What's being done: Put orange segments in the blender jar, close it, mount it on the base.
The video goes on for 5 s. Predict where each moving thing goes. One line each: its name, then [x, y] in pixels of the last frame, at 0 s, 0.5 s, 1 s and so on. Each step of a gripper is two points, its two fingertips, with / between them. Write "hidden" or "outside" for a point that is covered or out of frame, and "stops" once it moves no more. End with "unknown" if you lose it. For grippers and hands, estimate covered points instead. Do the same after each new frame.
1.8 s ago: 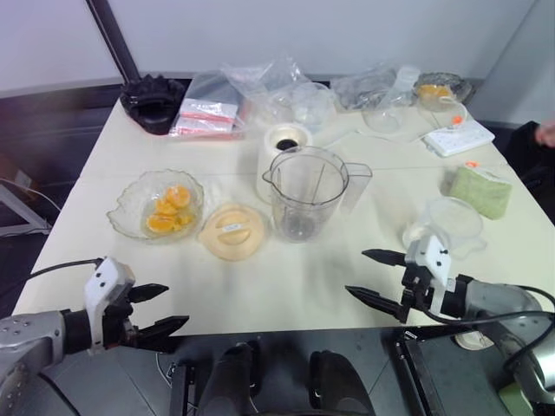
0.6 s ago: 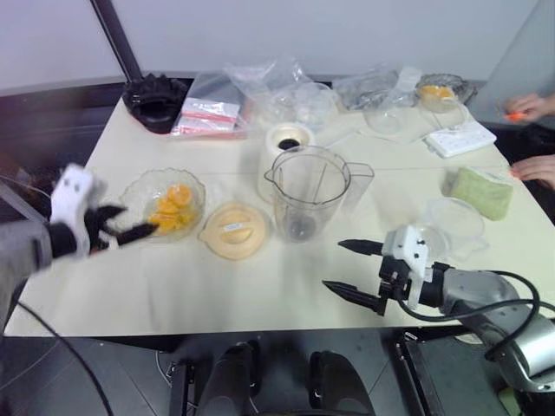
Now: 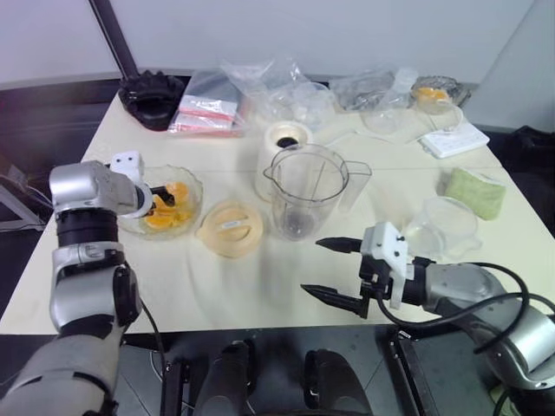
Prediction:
clear plastic measuring cup: [441, 229] [444, 229] [446, 230] [446, 230] [447, 230] stops
left gripper: [165, 190]/[173, 203] [169, 192]/[178, 204] [169, 194]/[179, 202] [159, 191]/[169, 196] [154, 186]/[160, 199] [165, 186]/[172, 197] [173, 186]/[180, 195] [169, 180]/[174, 189] [167, 189]/[171, 199] [172, 196]/[176, 205] [170, 198]/[174, 208]
right gripper: [315, 242]/[300, 285] [320, 242]/[304, 285] [322, 240]/[305, 283] [321, 234]/[303, 276] [320, 231]/[302, 272] [323, 233]/[304, 272] [325, 233]/[305, 272] [326, 235]/[305, 273] stops

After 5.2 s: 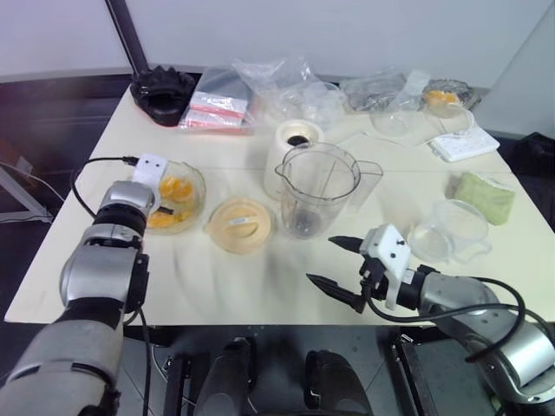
peeled orange segment: [181, 190] [181, 190] [181, 190] [183, 192] [186, 192] [182, 189] [171, 166] [178, 131] [339, 118] [314, 210] [309, 210]
left gripper: [166, 199]/[173, 211] [157, 180]/[168, 191] [165, 176]/[179, 189] [186, 185]/[199, 205] [186, 186]/[198, 205] [178, 183]/[187, 195] [166, 163]/[174, 177] [172, 127]/[183, 146] [328, 122]/[340, 136] [331, 153]/[343, 181] [315, 91]/[337, 127]
right gripper: [328, 238]/[306, 275] [328, 237]/[308, 273] [331, 237]/[311, 272] [332, 240]/[313, 275] [330, 231]/[308, 269] [330, 230]/[308, 265] [335, 229]/[312, 264] [367, 219]/[343, 252] [401, 201]/[369, 230] [402, 200]/[368, 228] [434, 190]/[389, 208]

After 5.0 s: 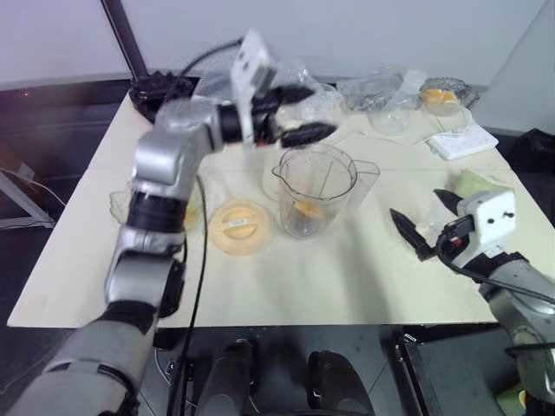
clear plastic measuring cup: [449, 231] [451, 231] [451, 231] [451, 230] [451, 225] [451, 224] [447, 222] [443, 217] [446, 219] [437, 220] [438, 223]
left gripper: [315, 91]/[337, 127] [273, 139]/[298, 172] [280, 161]/[304, 198] [280, 166]/[304, 202] [278, 167]/[303, 204] [274, 168]/[299, 204] [275, 167]/[300, 204] [272, 167]/[297, 203] [270, 167]/[296, 203] [274, 169]/[299, 205] [273, 171]/[298, 205]
right gripper: [434, 190]/[389, 208] [529, 212]/[480, 211] [538, 249]/[490, 249] [518, 246]/[476, 247] [497, 241]/[471, 241] [494, 237]/[476, 237] [486, 232]/[469, 232] [480, 229]/[466, 229] [480, 236]/[469, 236] [473, 236]/[459, 236] [481, 237]/[458, 237]

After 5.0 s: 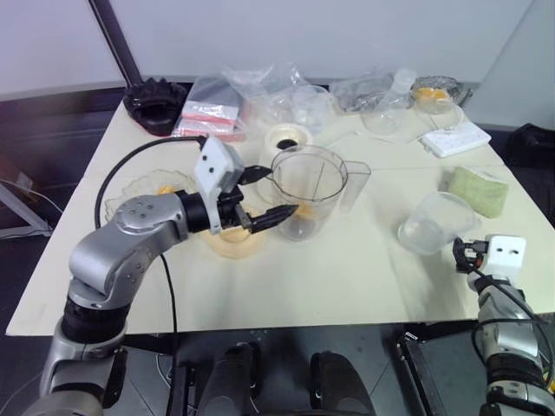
clear plastic measuring cup: [438, 223] [437, 222] [437, 219] [431, 208] [403, 168] [376, 128] [359, 120] [350, 122] [344, 124] [342, 126] [415, 94]
left gripper: [273, 171]/[298, 205] [271, 205]/[289, 245] [270, 206]/[287, 247] [265, 205]/[283, 245] [257, 197]/[276, 233] [250, 188]/[269, 222] [249, 186]/[269, 219] [248, 185]/[269, 219] [249, 185]/[270, 218] [250, 185]/[271, 218] [265, 176]/[286, 211]
right gripper: [481, 237]/[458, 237] [482, 224]/[456, 231] [473, 226]/[460, 231] [472, 211]/[460, 216] [443, 156]/[434, 162] [413, 101]/[408, 108] [390, 83]/[382, 89] [379, 77]/[372, 85] [376, 77]/[369, 85] [374, 78]/[368, 86] [468, 83]/[460, 91]

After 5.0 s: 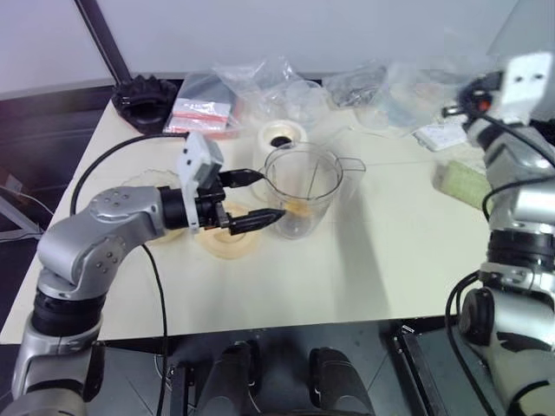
peeled orange segment: [297, 209] [292, 209] [292, 209] [292, 209] [292, 209] [292, 209] [294, 209] [300, 210] [304, 210] [307, 211] [309, 209]
beige blender lid: [229, 231] [225, 231] [225, 231] [225, 231] [225, 231] [225, 231] [227, 231] [232, 231] [234, 231] [237, 230] [239, 235]
clear plastic measuring cup: [415, 94] [460, 186] [458, 198] [456, 210] [454, 217] [444, 216] [446, 218] [454, 223] [458, 225] stops
left gripper: [265, 176]/[286, 211] [271, 182]/[291, 220] [270, 190]/[289, 227] [268, 197]/[287, 234] [267, 202]/[285, 238] [268, 205]/[286, 241] [269, 208]/[286, 244] [240, 208]/[255, 240] [234, 207]/[247, 234] [238, 213]/[249, 235] [241, 223]/[244, 236]
right gripper: [468, 83]/[460, 91] [492, 191]/[482, 194] [488, 207]/[477, 209] [484, 223]/[472, 225] [483, 233]/[467, 235] [481, 238]/[454, 237] [495, 249]/[454, 246] [510, 242]/[457, 245] [452, 233]/[411, 256] [397, 215]/[366, 253] [381, 215]/[352, 255]

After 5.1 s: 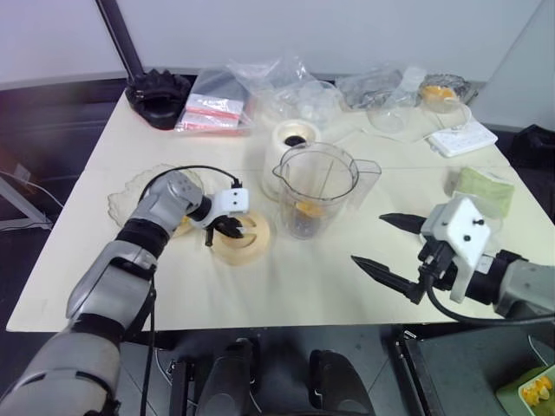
beige blender lid: [239, 237] [233, 227] [236, 161] [292, 99] [327, 142] [321, 166] [313, 172] [309, 174] stops
left gripper: [241, 224]/[243, 236] [236, 215]/[238, 227] [239, 150]/[242, 164] [294, 86]/[297, 104] [330, 128]/[332, 145] [323, 152]/[324, 169] [316, 159]/[317, 175] [312, 161]/[313, 177] [311, 162]/[313, 177] [314, 163]/[319, 178] [317, 163]/[323, 183]
right gripper: [379, 217]/[351, 256] [376, 214]/[349, 252] [377, 207]/[350, 243] [382, 195]/[351, 225] [388, 194]/[353, 219] [391, 194]/[355, 217] [382, 183]/[348, 202] [368, 177]/[343, 190] [358, 180]/[345, 186] stops

